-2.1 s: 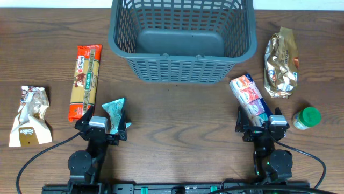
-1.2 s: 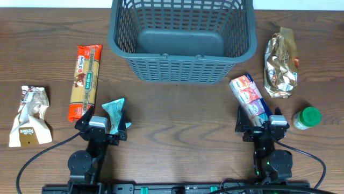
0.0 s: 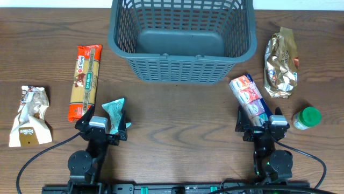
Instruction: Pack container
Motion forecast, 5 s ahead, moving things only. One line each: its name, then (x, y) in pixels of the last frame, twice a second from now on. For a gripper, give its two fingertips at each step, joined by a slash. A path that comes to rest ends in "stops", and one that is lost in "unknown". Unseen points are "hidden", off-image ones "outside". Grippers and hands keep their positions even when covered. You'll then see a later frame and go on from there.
multicolour tissue multipack: (257, 109) (257, 109) (257, 109) (257, 109) (257, 109) (257, 109) (257, 109) (254, 108) (252, 107) (260, 101) (275, 90)
robot's left gripper: (95, 107)/(124, 112) (95, 109)/(123, 112) (83, 107)/(114, 106) (84, 108)/(114, 107) (82, 108)/(113, 106) (82, 108)/(113, 106) (82, 108)/(113, 106) (82, 108)/(113, 106) (82, 108)/(113, 106) (82, 108)/(113, 106) (82, 112)/(113, 110)
robot's right gripper: (244, 107)/(272, 108) (240, 108)/(265, 110) (245, 115)/(276, 117) (261, 102)/(297, 100) (259, 99)/(290, 93) (247, 109)/(273, 103) (237, 111)/(260, 106) (235, 106)/(250, 103) (243, 103)/(245, 102) (245, 104)/(247, 104) (275, 84)/(277, 85)

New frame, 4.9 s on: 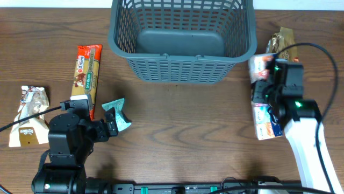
multicolour tissue multipack: (266, 96) (303, 72) (257, 52) (212, 32) (194, 34) (191, 46) (188, 51) stops
robot's right gripper: (263, 86)/(265, 86) (300, 56)/(303, 57) outside outside (186, 36)/(187, 35) (185, 51)/(187, 48) (178, 44)/(187, 31) outside (291, 28)/(319, 41) (275, 47)/(300, 56) (267, 56)/(292, 63)

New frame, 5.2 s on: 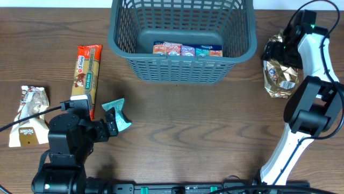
gold foil coffee bag: (281, 65) (281, 66) (281, 67) (281, 67) (281, 67) (281, 67) (288, 58) (275, 29) (234, 32) (188, 41) (191, 45)
robot's right gripper: (266, 59)/(290, 65) (266, 64)/(289, 70) (265, 66)/(288, 71) (270, 67)/(285, 70) (278, 67)/(280, 67) (278, 66)/(281, 67) (286, 53)/(289, 53) outside (202, 10)/(204, 6) (184, 44)/(185, 41) (180, 49)/(194, 27)

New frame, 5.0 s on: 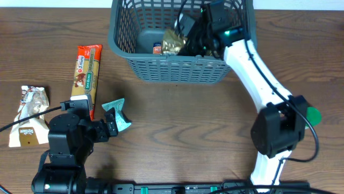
small jar with green lid: (307, 118) (307, 118) (307, 118) (307, 118) (307, 118) (306, 118) (305, 117) (304, 117) (307, 105) (312, 86) hidden
robot's right gripper: (180, 49)/(194, 27) outside (336, 60)/outside (314, 92)/(331, 117) (302, 101)/(317, 124) (298, 106)/(313, 129) (300, 113)/(308, 124) (301, 113)/(308, 123) (298, 113)/(307, 124) (312, 36)/(327, 43) outside

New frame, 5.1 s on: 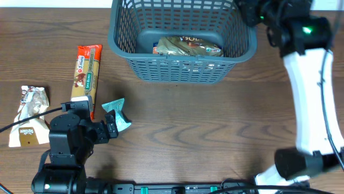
small jar with green lid: hidden (220, 15) hidden (211, 33) (212, 36) stops
robot's left gripper: (82, 114)/(113, 112) (82, 114)/(113, 112) (82, 114)/(113, 112) (82, 114)/(113, 112) (83, 114)/(113, 112) (71, 103)/(105, 98) (78, 93)/(107, 82) (95, 107)/(121, 101) (104, 114)/(129, 110) (106, 116)/(131, 113) (107, 112)/(132, 108)
robot's right gripper: (239, 1)/outside (219, 18)/(231, 11) (209, 39)/(220, 33) (203, 40)/(222, 31) (197, 9)/outside outside/(318, 11) (292, 18)/(320, 34) (287, 23)/(314, 38) stops

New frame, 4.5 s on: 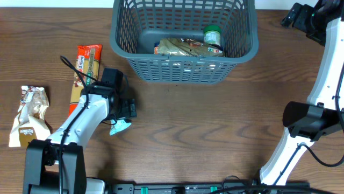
small teal snack packet: (117, 116) (117, 116) (117, 116) (117, 115) (112, 100) (131, 57) (149, 13) hidden (152, 38) stops
robot's left gripper: (106, 116)/(131, 113) (107, 112)/(132, 108) (106, 118)/(131, 113) (117, 118)/(120, 117) (113, 100)/(114, 100) (94, 23)/(97, 23) outside (150, 23)/(157, 32) outside/(153, 11) (28, 9)/(71, 12) (55, 60)/(84, 58)

